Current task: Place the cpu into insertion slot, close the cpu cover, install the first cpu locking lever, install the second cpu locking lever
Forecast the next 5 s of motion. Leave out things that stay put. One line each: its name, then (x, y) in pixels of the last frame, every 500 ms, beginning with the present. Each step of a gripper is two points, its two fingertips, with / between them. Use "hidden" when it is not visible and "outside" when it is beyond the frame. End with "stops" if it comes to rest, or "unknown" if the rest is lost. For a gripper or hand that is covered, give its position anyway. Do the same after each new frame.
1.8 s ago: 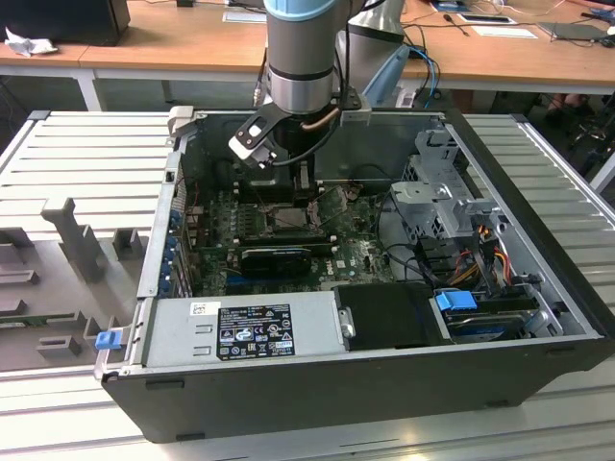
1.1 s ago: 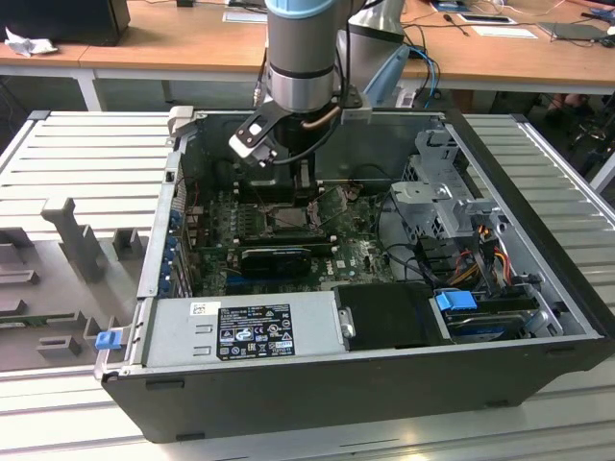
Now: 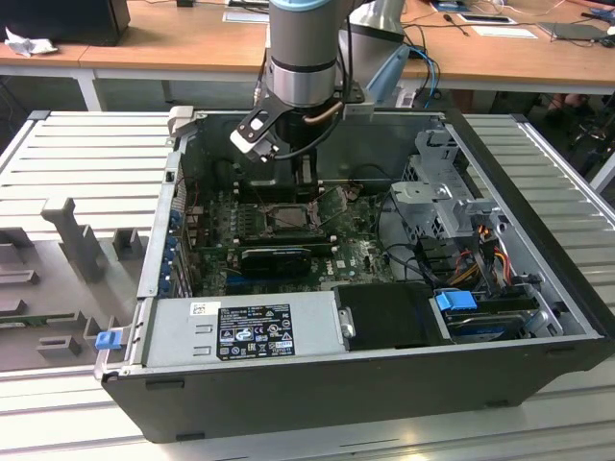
gripper: (303, 202)/(303, 202) (303, 198)/(303, 198) (306, 197)/(306, 197) (309, 194)/(309, 194) (317, 193)/(317, 193) (324, 193)/(324, 193) (330, 193)/(329, 193) (340, 193)/(340, 193) (346, 193)/(346, 193) (355, 194)/(355, 194) (359, 198)/(359, 198)

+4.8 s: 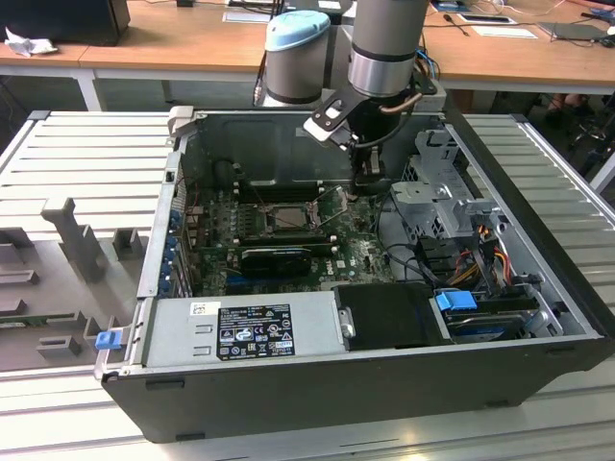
metal CPU socket cover: (330, 206) (329, 206) (328, 205) (327, 205) (324, 205) (316, 207) (308, 209) (300, 211) (293, 213) stops
gripper: (358, 195)/(357, 195) (357, 199)/(357, 199) (351, 200)/(351, 199) (348, 200)/(348, 199) (344, 200)/(344, 199) (338, 200)/(338, 200) (327, 200)/(327, 200) (314, 202)/(314, 201) (310, 206)/(310, 206) (300, 209)/(300, 209) (294, 212)/(294, 212)

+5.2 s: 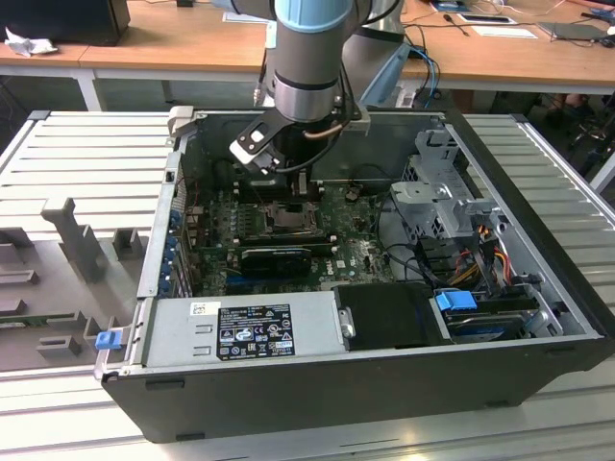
gripper: (293, 212)/(293, 212) (287, 212)/(287, 212) (280, 213)/(280, 213) (280, 216)/(280, 216) (279, 219)/(279, 218) (281, 219)/(281, 219) (281, 215)/(281, 215) (283, 217)/(283, 217) (284, 217)/(284, 217) stops

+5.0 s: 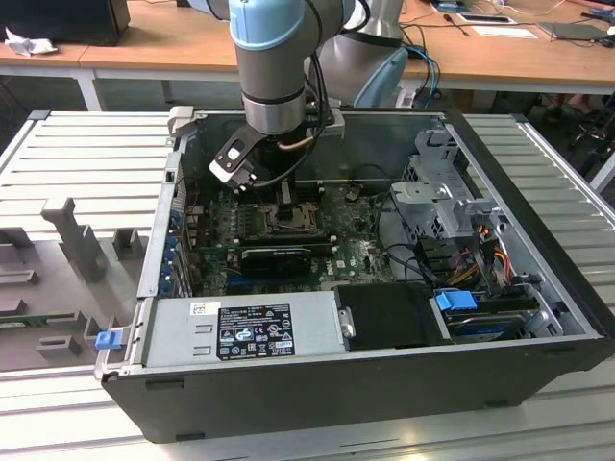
gripper: (287, 219)/(287, 219) (297, 220)/(297, 220) (299, 216)/(299, 216) (298, 211)/(298, 211) (287, 211)/(287, 211) (287, 211)/(287, 211) (287, 209)/(287, 208) (288, 197)/(288, 196) (288, 186)/(288, 185) stops

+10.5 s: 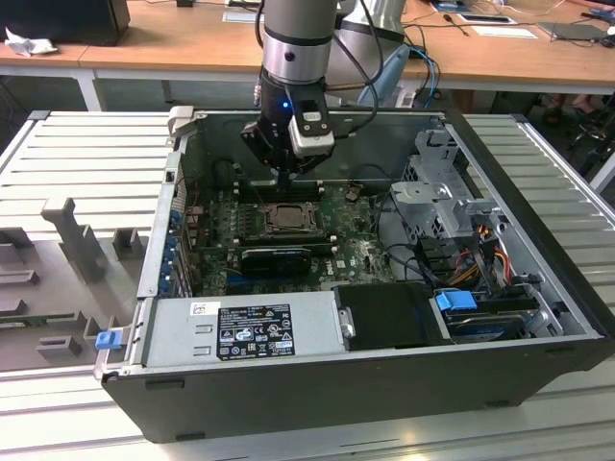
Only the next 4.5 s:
gripper: (284, 190)/(284, 190) (284, 191)/(284, 191) (284, 191)/(284, 191) (289, 192)/(289, 192) (290, 192)/(289, 192) (283, 192)/(282, 192) (280, 190)/(280, 190) (270, 191)/(270, 191) (265, 191)/(265, 191) (259, 191)/(258, 191)

